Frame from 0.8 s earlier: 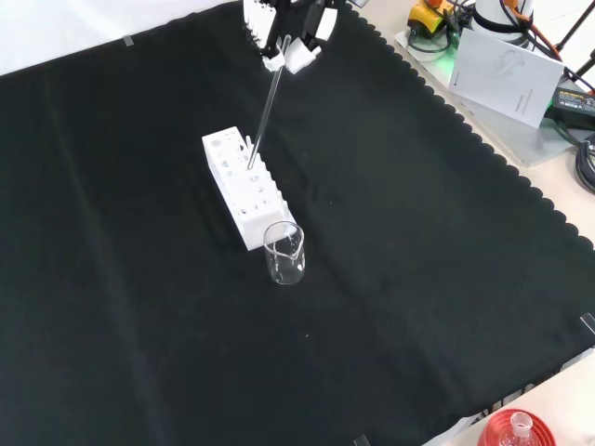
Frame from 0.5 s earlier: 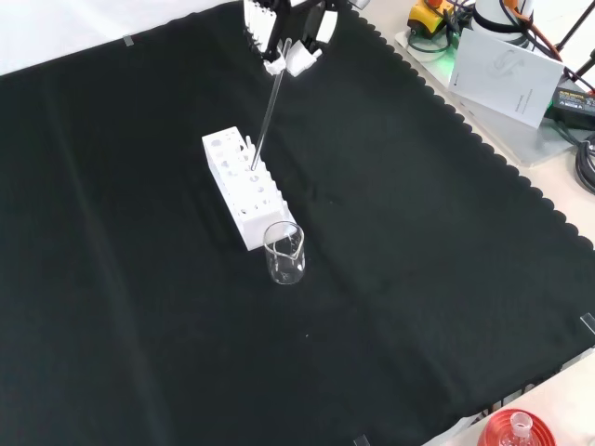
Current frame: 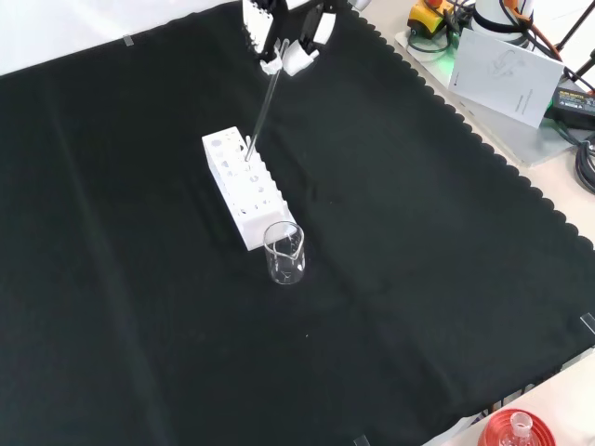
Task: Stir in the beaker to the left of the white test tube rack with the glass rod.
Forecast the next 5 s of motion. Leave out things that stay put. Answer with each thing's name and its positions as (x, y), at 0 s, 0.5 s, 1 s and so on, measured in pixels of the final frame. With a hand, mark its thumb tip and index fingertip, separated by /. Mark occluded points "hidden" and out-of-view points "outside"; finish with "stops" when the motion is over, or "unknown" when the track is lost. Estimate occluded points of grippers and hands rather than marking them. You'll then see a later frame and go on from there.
glass rod: (267, 100) (281, 115) (293, 130) (299, 143) (308, 155) (315, 169) (317, 172) (310, 181) (302, 191) (295, 202) (291, 211)
white and black robot hand: (288, 70)/(275, 68) (303, 79)/(290, 78) (315, 94)/(303, 94) (322, 106)/(310, 108) (331, 119)/(319, 122) (338, 133)/(326, 138) (342, 134)/(329, 140) (332, 146)/(320, 151) (321, 157)/(310, 164) (313, 168)/(302, 176) (308, 176)/(296, 185)

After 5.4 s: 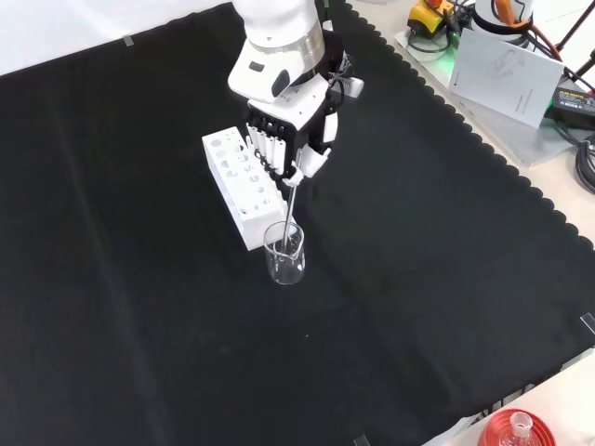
glass rod: (291, 205) (289, 206) (297, 212) (288, 208) (293, 208) (299, 215) (293, 215) (286, 210) (296, 204) (301, 207) (301, 211)
white and black robot hand: (307, 172)/(296, 179) (305, 172)/(294, 180) (313, 180)/(302, 188) (305, 176)/(294, 184) (311, 175)/(300, 183) (317, 181)/(306, 190) (311, 182)/(300, 190) (304, 177)/(293, 185) (313, 171)/(302, 180) (319, 175)/(308, 183) (319, 179)/(308, 187)

